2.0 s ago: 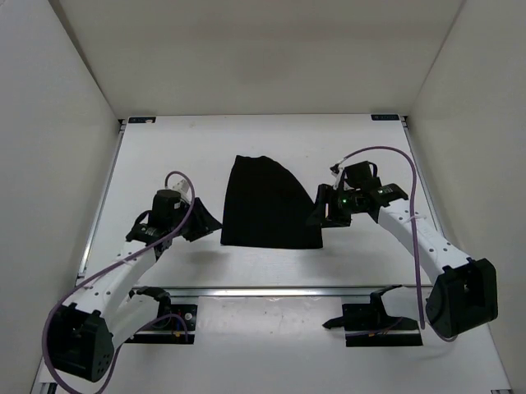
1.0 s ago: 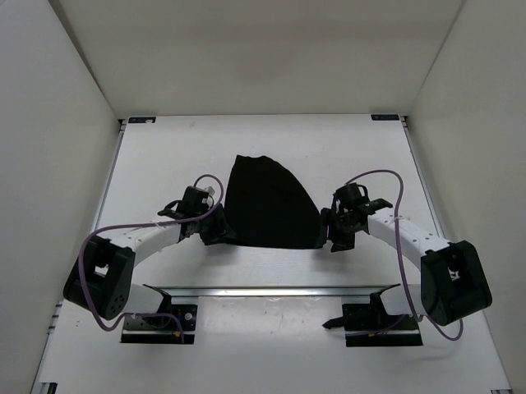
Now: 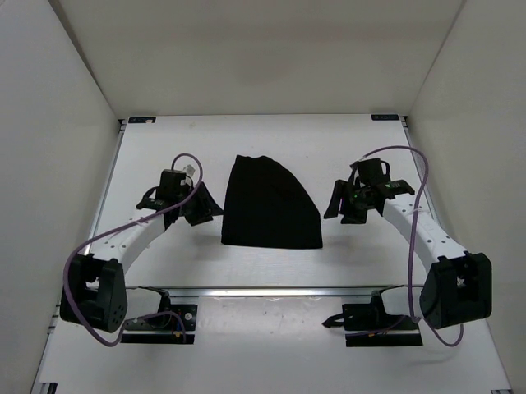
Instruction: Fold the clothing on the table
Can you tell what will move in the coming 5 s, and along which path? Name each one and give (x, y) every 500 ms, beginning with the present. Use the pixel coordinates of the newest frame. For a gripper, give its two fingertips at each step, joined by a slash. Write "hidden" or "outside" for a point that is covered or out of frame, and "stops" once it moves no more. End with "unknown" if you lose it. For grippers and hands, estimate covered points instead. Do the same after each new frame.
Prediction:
black garment: (268, 207) (268, 207) (268, 207) (268, 206) (272, 205) (279, 199) (278, 197) (276, 191) (274, 154) (287, 189) (287, 228)
robot's left gripper: (213, 218)/(223, 213) (215, 227)/(225, 222) (222, 234)/(234, 230) (230, 235)/(242, 231) (243, 228)/(247, 227) (251, 205)/(251, 205) (253, 204)/(253, 204) (251, 205)/(251, 205) (233, 125)/(233, 125) (244, 180)/(244, 180) (235, 192)/(235, 192)
robot's right gripper: (325, 216)/(340, 221) (318, 215)/(333, 219) (309, 232)/(328, 236) (315, 248)/(329, 251) (313, 247)/(326, 250) (327, 231)/(329, 232) (317, 244)/(325, 247) (314, 242)/(316, 243) (337, 140)/(339, 141) (341, 171)/(343, 171) (342, 178)/(344, 179)

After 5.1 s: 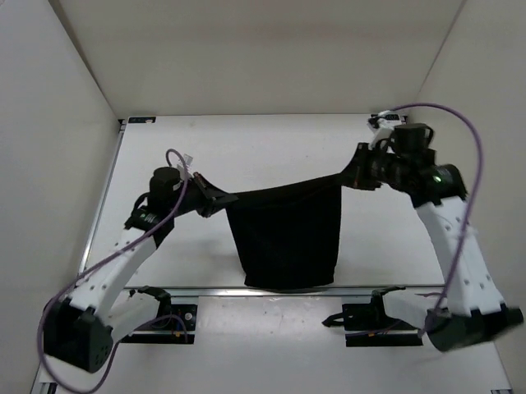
black garment: (287, 234) (275, 221) (275, 221) (275, 221) (265, 198) (267, 195) (284, 222) (284, 222) (284, 217) (279, 161) (280, 148)
robot's left gripper: (236, 197)/(236, 197) (230, 177)/(235, 170) (237, 264)/(245, 259) (234, 264)/(242, 258) (222, 253)/(229, 246) (215, 228)/(221, 221) (228, 265)/(236, 259) (232, 257)/(241, 251) (245, 259)/(245, 259) (229, 118)/(229, 118) (229, 128)/(229, 128)
robot's right gripper: (334, 179)/(336, 179) (330, 167)/(342, 171) (324, 241)/(336, 241) (317, 250)/(327, 248) (289, 211)/(291, 210) (307, 231)/(309, 232) (319, 265)/(321, 266) (324, 262)/(326, 263) (324, 262)/(325, 263) (332, 141)/(334, 142) (330, 141)/(332, 142)

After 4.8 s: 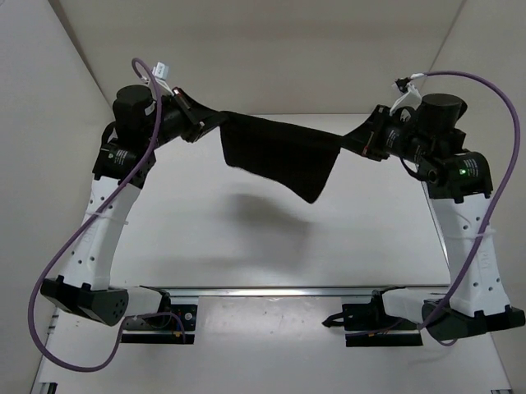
black garment: (281, 153) (277, 139) (277, 161) (281, 212) (280, 233) (279, 223) (280, 217) stops
robot's left gripper: (226, 114)/(226, 114) (245, 137)/(245, 137) (237, 153)/(237, 153) (235, 254)/(235, 254) (233, 258)/(233, 258) (240, 220)/(240, 220) (243, 201)/(243, 201) (237, 184)/(239, 176) (239, 193)/(243, 186) (245, 193)/(251, 186) (254, 191)/(254, 191)
robot's right gripper: (337, 140)/(339, 141) (310, 146)/(311, 147) (323, 161)/(325, 162) (325, 253)/(326, 255) (329, 267)/(330, 269) (328, 240)/(330, 241) (331, 212)/(332, 214) (332, 184)/(338, 193) (321, 202)/(331, 205) (323, 207)/(331, 209) (324, 208)/(326, 209)

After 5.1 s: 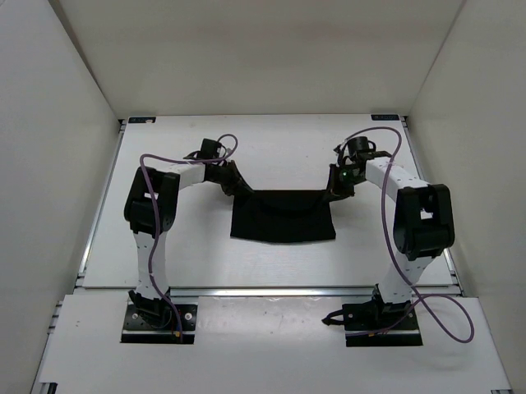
black garment: (283, 216) (281, 209) (279, 204) (279, 204) (279, 204) (276, 203) (264, 200) (254, 202) stops
robot's left gripper: (253, 193)/(253, 193) (243, 185)/(243, 185) (235, 185)/(235, 185) (232, 184)/(234, 180) (222, 204)/(226, 198) (230, 211)/(230, 211) (234, 210)/(234, 210) (235, 209)/(235, 209) (235, 210)/(235, 210) (216, 205)/(217, 204) (206, 194)/(206, 192)
robot's right gripper: (323, 200)/(325, 201) (320, 188)/(322, 188) (319, 182)/(324, 183) (319, 184)/(327, 186) (316, 199)/(327, 202) (319, 201)/(320, 201) (276, 180)/(278, 180) (247, 189)/(249, 190) (226, 194)/(234, 195) (240, 198)/(245, 200) (235, 218)/(241, 220)

